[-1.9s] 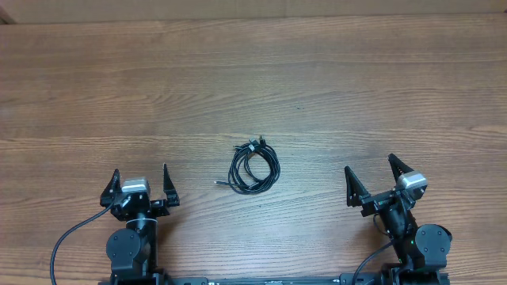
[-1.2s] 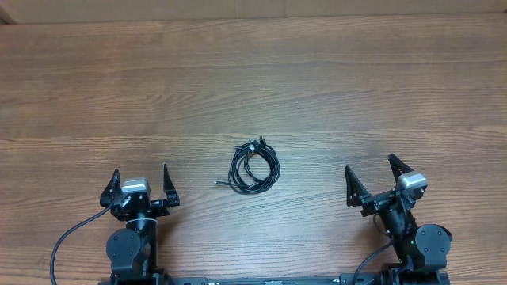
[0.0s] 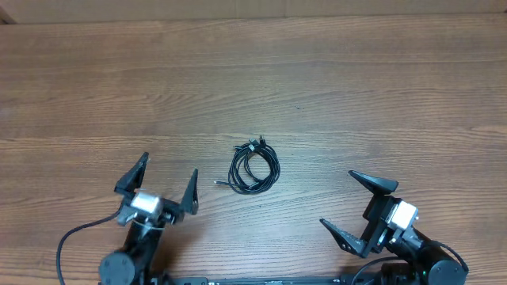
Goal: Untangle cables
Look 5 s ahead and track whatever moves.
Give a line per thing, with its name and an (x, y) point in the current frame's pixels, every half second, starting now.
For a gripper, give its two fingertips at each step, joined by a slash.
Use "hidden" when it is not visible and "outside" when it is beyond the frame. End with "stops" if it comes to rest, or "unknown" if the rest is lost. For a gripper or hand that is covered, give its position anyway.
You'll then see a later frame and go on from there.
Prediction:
black cable bundle: (253, 167) (253, 167) (253, 167) (253, 167) (256, 165) (266, 156) (277, 148) (288, 143) (286, 149) (280, 142) (273, 134)
robot's left gripper: (149, 153)/(195, 168) (146, 149)/(194, 170) (187, 134)/(218, 141) (225, 140)/(261, 143) (244, 155)/(258, 155) (256, 156)/(256, 156) (283, 119)/(283, 119) (289, 115)/(289, 115) (288, 117)/(288, 117) (239, 121)/(239, 121) (218, 119)/(233, 118)
robot's right gripper: (325, 215)/(352, 171) (349, 194)/(386, 155) (337, 172)/(350, 145) (319, 149)/(351, 148) (307, 146)/(337, 150) (307, 143)/(337, 147) (306, 137)/(337, 141) (303, 135)/(317, 139) (292, 141)/(293, 141) (291, 132)/(291, 132) (281, 110)/(281, 110)

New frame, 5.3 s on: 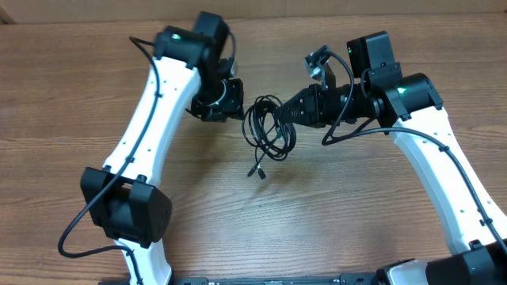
black cable bundle: (269, 129) (269, 132) (265, 133) (267, 132) (265, 131) (265, 131) (281, 143) (301, 163) (290, 169) (285, 172) (285, 172)
robot's left gripper: (228, 119)/(243, 117) (247, 111)/(267, 106) (236, 107)/(258, 97) (243, 112)/(265, 97) (249, 113)/(262, 100) (255, 107)/(257, 105) (261, 102)/(261, 102) (244, 76)/(244, 76) (219, 108)/(231, 98) (231, 154)/(268, 145) (257, 157)/(272, 154)
robot's right gripper: (280, 117)/(280, 117) (281, 119)/(281, 119) (270, 125)/(270, 125) (272, 121)/(272, 121) (265, 118)/(266, 118) (264, 121)/(264, 121) (274, 124)/(274, 124) (287, 130)/(302, 126) (307, 122)/(338, 123) (307, 130)/(346, 135) (325, 121)/(363, 133)

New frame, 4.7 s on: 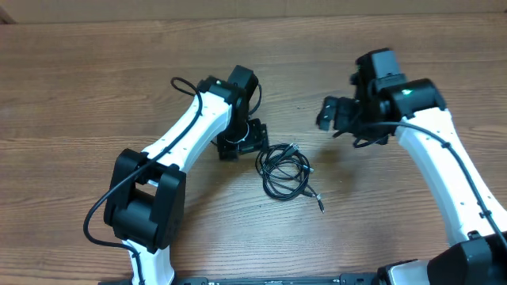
black cable bundle: (285, 172) (285, 172) (285, 172) (289, 170) (298, 129) (299, 133) (296, 126) (292, 112) (293, 117) (297, 119) (281, 132)
robot's left gripper: (241, 159)/(265, 153) (261, 161)/(273, 159) (261, 163)/(266, 162) (274, 154)/(274, 154) (305, 84)/(305, 84) (314, 80)/(314, 80) (314, 47)/(314, 47) (315, 52)/(315, 52) (270, 40)/(270, 40) (184, 87)/(186, 84) (183, 101)/(211, 76)
robot's right gripper: (323, 122)/(361, 132) (324, 122)/(362, 134) (324, 124)/(362, 135) (320, 123)/(357, 134) (313, 124)/(348, 133) (305, 111)/(338, 119) (297, 94)/(326, 99) (283, 99)/(298, 103) (303, 118)/(303, 118) (312, 102)/(312, 102) (291, 100)/(291, 100)

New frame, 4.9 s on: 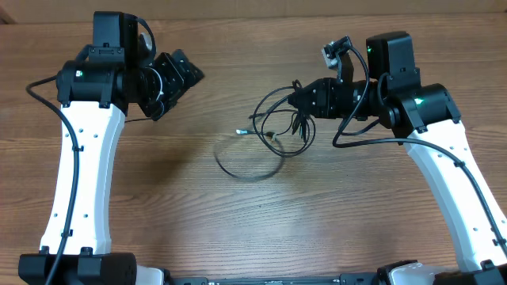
black cable bundle: (281, 131) (280, 134) (277, 135) (262, 131) (231, 116) (242, 123) (259, 133) (257, 134) (253, 135) (256, 135) (266, 134)
robot's left gripper: (177, 100)/(202, 76) (228, 106)/(262, 98) (247, 107)/(258, 106) (220, 93)/(220, 93) (204, 53)/(204, 53) (238, 63)/(238, 63) (249, 74)/(249, 74) (249, 75)/(249, 75) (249, 75)/(249, 75) (250, 75)/(250, 75) (243, 84)/(243, 83)
robot's right gripper: (292, 101)/(292, 101) (286, 98)/(286, 98) (282, 102)/(282, 102) (317, 107)/(317, 107) (339, 99)/(346, 103) (309, 101)/(328, 110) (278, 108)/(291, 111) (271, 109)/(279, 111) (262, 110)/(269, 112) (263, 113)/(270, 115) (272, 116)/(272, 116)

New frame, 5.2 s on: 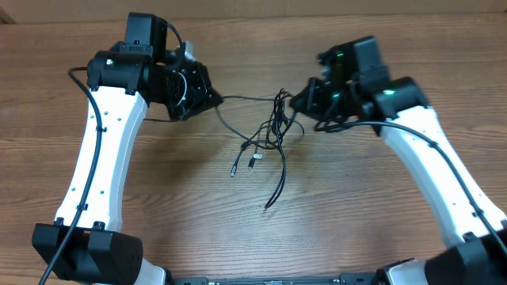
black cable bundle: (271, 134) (255, 131) (203, 147) (244, 139) (247, 145) (248, 148) (248, 149) (247, 149) (243, 148) stops
robot's left gripper: (219, 100)/(219, 100) (182, 107)/(182, 107) (171, 94)/(171, 94) (240, 83)/(240, 83) (256, 91)/(256, 91) (256, 90)/(256, 90) (255, 91)/(255, 91) (209, 109)/(209, 109) (225, 100)/(225, 100) stops
robot's right gripper: (296, 105)/(296, 105) (335, 102)/(335, 102) (332, 92)/(335, 93) (282, 104)/(307, 111) (270, 112)/(284, 116) (261, 116)/(271, 120) (263, 123)/(263, 123) (283, 98)/(283, 98) (282, 103)/(293, 105) (243, 130)/(254, 131) (240, 127)/(249, 127)

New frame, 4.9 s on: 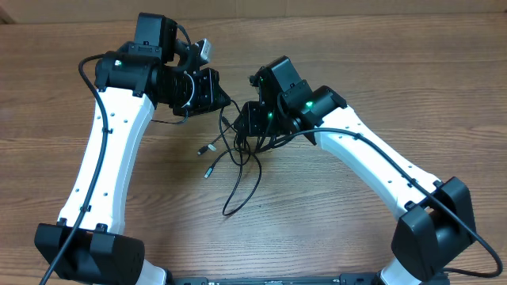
black cable bundle: (241, 148) (241, 148) (241, 149) (244, 146) (248, 134) (247, 136) (251, 142) (272, 162) stops
robot's left gripper: (229, 101)/(229, 101) (229, 102)/(229, 102) (229, 102)/(229, 102) (193, 114)/(194, 114) (159, 113)/(159, 113) (176, 103)/(176, 103) (206, 109)/(214, 107) (187, 122)/(218, 115) (232, 139)/(257, 136) (238, 151)/(263, 145) (256, 150)/(268, 143)
robot's right gripper: (239, 126)/(249, 127) (244, 127)/(250, 127) (247, 128)/(248, 128) (262, 109)/(262, 109) (325, 98)/(325, 98) (320, 96)/(326, 98) (296, 103)/(322, 112) (287, 106)/(322, 119) (302, 108)/(337, 122) (302, 109)/(337, 122) (293, 114)/(329, 126)

